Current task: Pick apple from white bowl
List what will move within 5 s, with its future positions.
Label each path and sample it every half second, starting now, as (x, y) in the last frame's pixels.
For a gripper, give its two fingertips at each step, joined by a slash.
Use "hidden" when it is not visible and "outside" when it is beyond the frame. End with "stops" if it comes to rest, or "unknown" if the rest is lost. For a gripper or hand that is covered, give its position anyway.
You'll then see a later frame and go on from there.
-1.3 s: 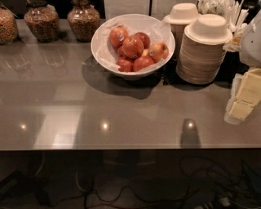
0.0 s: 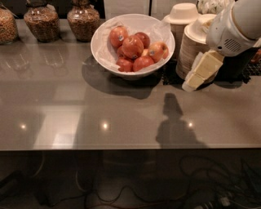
robot gripper with yellow fingers: (187, 89)/(204, 27) (175, 74)/(192, 18) (161, 66)/(180, 13) (152, 62)/(172, 11) (149, 63)/(170, 14) (142, 64)/(164, 16) (135, 62)/(156, 16) (129, 61)/(149, 20) (126, 60)/(143, 25) (125, 62)/(139, 31) (124, 61)/(136, 34)

